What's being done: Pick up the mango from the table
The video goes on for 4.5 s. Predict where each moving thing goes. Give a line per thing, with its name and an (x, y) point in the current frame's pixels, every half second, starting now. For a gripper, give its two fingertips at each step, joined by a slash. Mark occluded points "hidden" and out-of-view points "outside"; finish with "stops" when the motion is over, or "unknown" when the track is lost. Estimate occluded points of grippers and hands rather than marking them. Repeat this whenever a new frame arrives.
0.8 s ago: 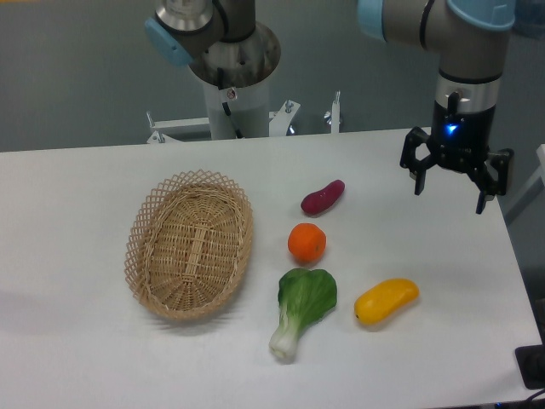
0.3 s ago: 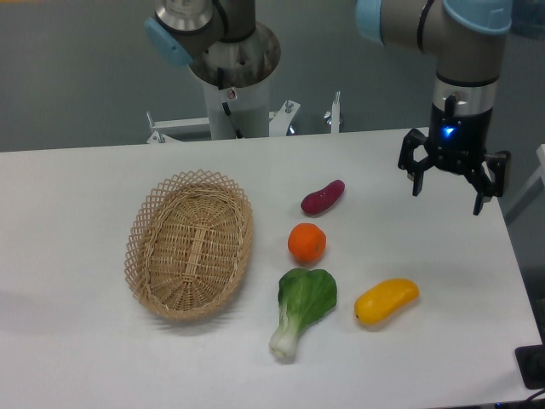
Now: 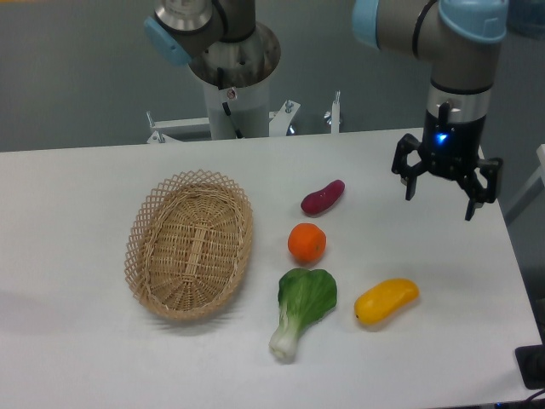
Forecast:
yellow mango: (387, 302) (387, 302) (387, 302) (387, 302) (387, 302) (387, 302) (388, 303) (392, 306) (381, 302) (366, 293)
gripper: (467, 215)/(413, 197) (449, 236)/(396, 217) (441, 278)/(392, 257) (431, 299)/(390, 271) (409, 309)/(374, 279) (402, 316)/(367, 285) (394, 313)/(375, 297) (406, 310)/(385, 296) (399, 312)/(371, 302) (381, 296)/(350, 288)

